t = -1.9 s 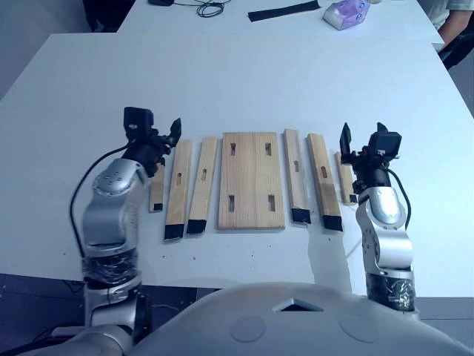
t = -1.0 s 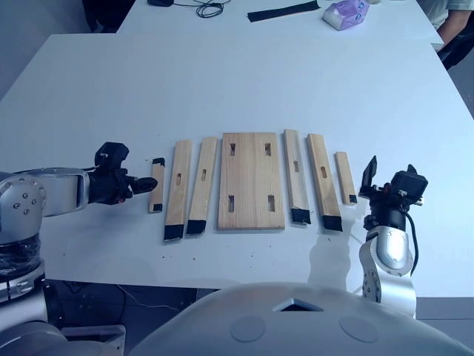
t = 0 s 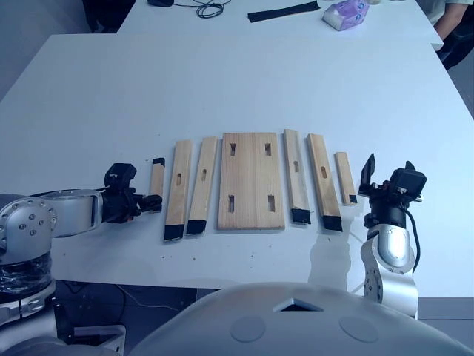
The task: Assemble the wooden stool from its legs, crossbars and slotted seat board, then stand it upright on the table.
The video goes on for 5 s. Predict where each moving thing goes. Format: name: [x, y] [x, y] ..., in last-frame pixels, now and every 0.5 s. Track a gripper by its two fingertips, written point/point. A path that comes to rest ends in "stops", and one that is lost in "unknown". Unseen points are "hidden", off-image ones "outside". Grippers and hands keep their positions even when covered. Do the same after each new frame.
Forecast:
short wooden crossbar with two taped ends: [157, 185] [157, 185] [157, 185] [152, 181] [129, 115] [194, 58] [267, 85] [290, 131] [301, 140] [305, 142] [305, 146]
left gripper: [162, 200]/[159, 200] [164, 196]/[161, 197] [166, 193]/[162, 194] [158, 188]/[155, 190] [137, 127]/[135, 131] [199, 81]/[194, 79] [266, 111]/[258, 101] [284, 155]/[277, 142] [293, 166]/[287, 151] [296, 170]/[291, 153] [295, 172]/[290, 155]
right gripper: [373, 153]/[407, 161] [370, 155]/[405, 162] [368, 156]/[402, 163] [369, 161]/[403, 170] [386, 150]/[421, 158] [366, 126]/[389, 121] [328, 126]/[335, 108] [304, 139]/[306, 115] [296, 143]/[295, 117] [291, 147]/[288, 125] [287, 151]/[285, 135]

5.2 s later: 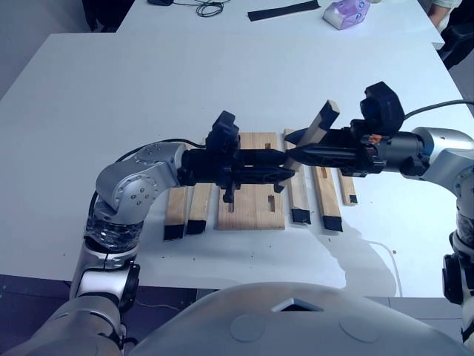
short wooden crossbar with two taped ends: [306, 147] [307, 145] [325, 144] [352, 145] [348, 151] [344, 155] [341, 159] [341, 171] [339, 178] [334, 182] [338, 182]
slotted wooden leg with taped end: [324, 182] [324, 182] [324, 182] [324, 182] [324, 182] [324, 182] [324, 182] [325, 190] [326, 198] [325, 203] [324, 205]
left gripper: [295, 173]/[290, 156] [290, 175]/[285, 157] [277, 184]/[273, 162] [270, 183]/[265, 162] [271, 186]/[265, 165] [271, 188]/[266, 167] stops
right gripper: [285, 152]/[284, 138] [287, 150]/[287, 136] [307, 150]/[309, 136] [334, 151]/[338, 137] [331, 157]/[335, 143] [328, 161]/[332, 147] [325, 165]/[328, 151] [326, 176]/[329, 162] [324, 185]/[326, 171] [321, 190]/[320, 176] [321, 188]/[325, 174]

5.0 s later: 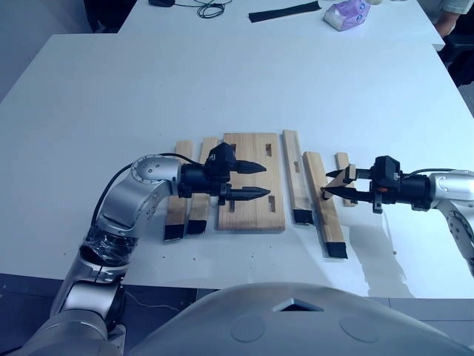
short wooden crossbar with two taped ends: [338, 182] [344, 191] [350, 182] [348, 177] [347, 177] [346, 181] [343, 179] [341, 177] [338, 178] [341, 186] [341, 180]
left gripper: [270, 191]/[267, 170] [269, 191]/[265, 169] [270, 190]/[266, 168] [271, 189]/[267, 167] [272, 189]/[267, 167] [271, 190]/[268, 168] [272, 191]/[269, 168] [273, 191]/[270, 169] [274, 189]/[270, 167] [276, 186]/[271, 164] [276, 183]/[270, 162]
right gripper: [321, 188]/[325, 174] [328, 197]/[330, 183] [335, 188]/[337, 174] [332, 182]/[336, 169] [331, 182]/[334, 169] [331, 189]/[333, 175] [328, 185]/[330, 172] [326, 182]/[327, 170] [317, 194]/[322, 176] [315, 201]/[321, 178] [320, 174]/[329, 147]

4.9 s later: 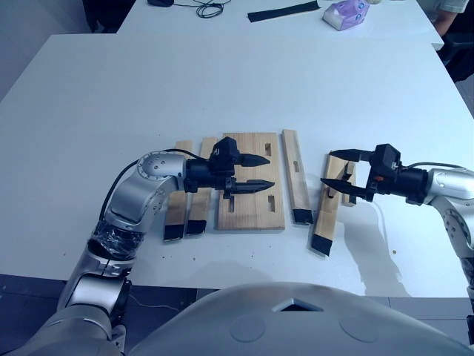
left gripper: [276, 183]/[270, 162] [276, 182]/[270, 161] [277, 183]/[272, 161] [276, 183]/[271, 161] [276, 183]/[270, 162] [274, 180]/[267, 159] [268, 172]/[260, 152] [261, 161]/[251, 143] [257, 149]/[247, 131] [249, 150]/[236, 134] [237, 144]/[221, 130]
right gripper: [320, 179]/[329, 153] [319, 154]/[330, 125] [302, 136]/[312, 111] [303, 140]/[313, 118] [304, 144]/[315, 125] [294, 164]/[299, 139] [290, 196]/[294, 170] [294, 234]/[298, 210] [310, 247]/[311, 225] [321, 231]/[330, 207] [330, 222]/[345, 201]

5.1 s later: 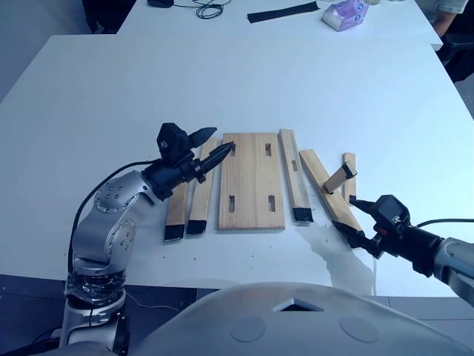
short wooden crossbar with two taped ends: [340, 177] [340, 177] [340, 177] [340, 177] [340, 177] [344, 139] [356, 76] [359, 43] [352, 51] [347, 62] [342, 72]
slotted wooden leg with taped end: [332, 197] [332, 197] [332, 197] [332, 197] [330, 195] [326, 163] [312, 109] [286, 83] [272, 95] [266, 102] [260, 109]
left gripper: [235, 142]/[218, 128] [233, 136]/[215, 124] [230, 134]/[213, 123] [232, 128]/[214, 116] [233, 128]/[216, 116] [236, 119]/[218, 108] [249, 105]/[237, 96] [267, 102]/[261, 93] [276, 110]/[267, 96] [280, 114]/[272, 100] [285, 118]/[277, 104]
right gripper: [332, 221]/[348, 200] [330, 216]/[349, 197] [330, 217]/[353, 202] [324, 224]/[350, 210] [333, 216]/[350, 207] [329, 185]/[349, 176] [322, 145]/[343, 134] [316, 134]/[332, 117] [313, 148]/[325, 126] [308, 156]/[318, 133] [302, 164]/[311, 140]

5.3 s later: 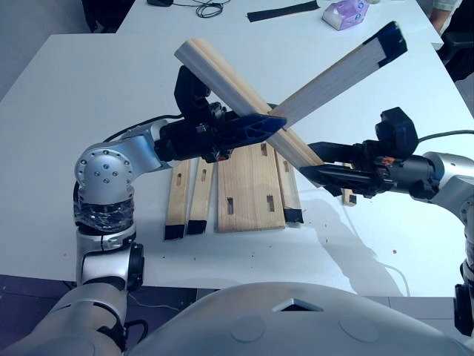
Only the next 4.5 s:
short wooden crossbar with two taped ends: [338, 79] [337, 83] [303, 80] [261, 132] [246, 164] [243, 182] [244, 184] [247, 192] [250, 193] [254, 181]
slotted wooden leg with taped end: [256, 113] [258, 115] [237, 104] [199, 133] [187, 166] [188, 183] [189, 185] [192, 189] [197, 187] [205, 175]
left gripper: [287, 121]/[280, 106] [286, 119]/[280, 105] [268, 112]/[262, 97] [232, 154]/[227, 130] [219, 185]/[214, 160] [217, 200]/[214, 175] [218, 201]/[216, 176] [220, 207]/[219, 182] [223, 206]/[223, 181] [229, 193]/[228, 170]
right gripper: [299, 169]/[307, 144] [297, 183]/[306, 150] [320, 186]/[324, 166] [331, 192]/[340, 174] [333, 191]/[345, 174] [332, 189]/[344, 172] [330, 190]/[342, 173] [328, 188]/[340, 171] [325, 187]/[337, 171] [323, 187]/[334, 171]

